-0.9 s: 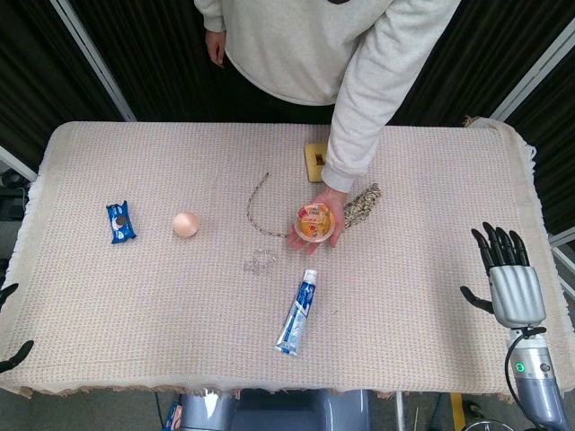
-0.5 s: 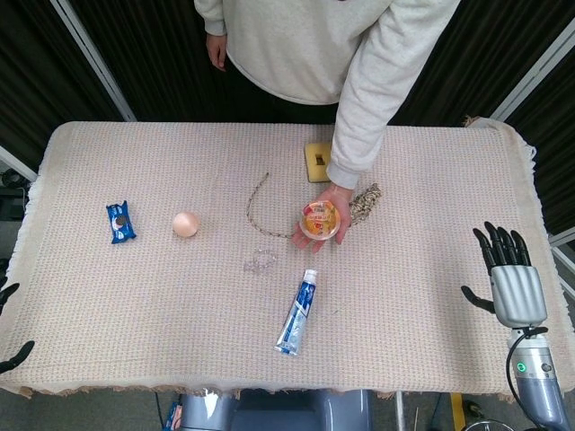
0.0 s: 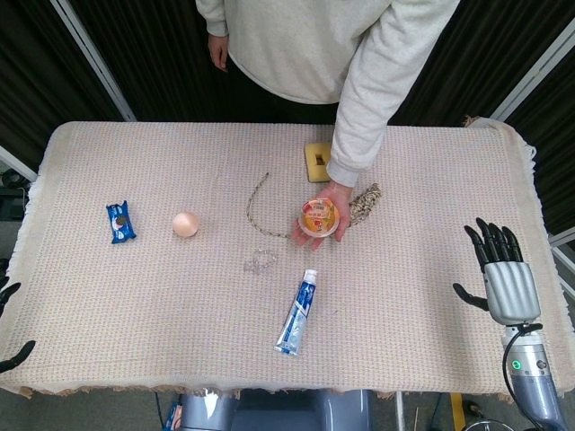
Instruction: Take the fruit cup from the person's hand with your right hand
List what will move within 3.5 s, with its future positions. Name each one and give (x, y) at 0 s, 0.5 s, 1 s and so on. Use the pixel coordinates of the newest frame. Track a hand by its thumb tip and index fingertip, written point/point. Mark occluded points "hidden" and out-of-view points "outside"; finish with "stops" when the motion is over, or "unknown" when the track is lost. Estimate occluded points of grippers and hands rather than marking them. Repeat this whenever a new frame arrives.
orange fruit cup: (319, 217) (320, 217) (320, 217) (319, 218) (318, 220) (319, 219) (369, 231) (414, 259)
right robot hand: (455, 286)/(465, 226) (398, 268)/(398, 210) (348, 254)/(341, 200) (326, 246)/(318, 195) (320, 242)/(314, 197) (320, 240)/(314, 196) (368, 253)/(364, 207) (412, 281)/(410, 237)

